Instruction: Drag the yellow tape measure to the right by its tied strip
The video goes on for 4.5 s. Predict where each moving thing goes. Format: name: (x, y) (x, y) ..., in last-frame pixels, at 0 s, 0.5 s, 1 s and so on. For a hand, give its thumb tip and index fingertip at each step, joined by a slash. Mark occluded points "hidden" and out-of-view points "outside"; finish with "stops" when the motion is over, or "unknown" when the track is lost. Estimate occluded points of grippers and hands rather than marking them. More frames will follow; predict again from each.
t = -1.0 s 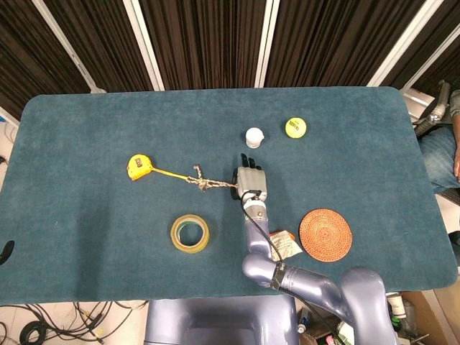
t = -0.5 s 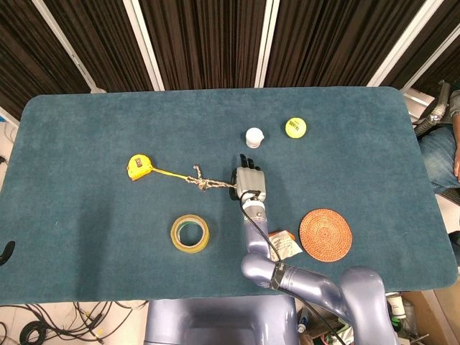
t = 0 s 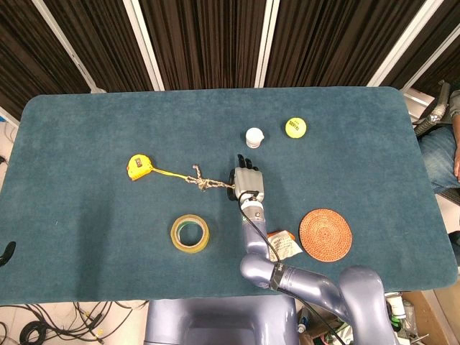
yellow tape measure: (139, 167) (148, 169) (173, 173) (222, 176) (283, 178) (314, 178) stops
knotted beige rope: (208, 182) (219, 179) (246, 175) (299, 169) (364, 165) (391, 165) (348, 162) (321, 160) stops
right robot hand: (231, 187)/(231, 182) (244, 182)/(245, 177) (274, 176)/(275, 171) (326, 168)/(329, 163) (392, 160)/(395, 155) (415, 160)/(418, 155) (336, 162)/(339, 155) (310, 183)/(314, 139) (346, 206)/(354, 158) (391, 266)/(400, 218)

